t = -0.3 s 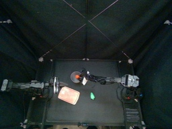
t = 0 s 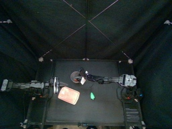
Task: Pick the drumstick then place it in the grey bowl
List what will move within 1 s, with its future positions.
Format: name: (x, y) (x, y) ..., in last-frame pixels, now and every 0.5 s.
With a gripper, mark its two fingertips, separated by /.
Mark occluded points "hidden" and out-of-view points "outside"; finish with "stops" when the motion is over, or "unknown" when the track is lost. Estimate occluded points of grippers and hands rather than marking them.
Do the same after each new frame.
right gripper: (77, 74)/(75, 79) (82, 75)/(80, 79) (90, 80)/(89, 84)

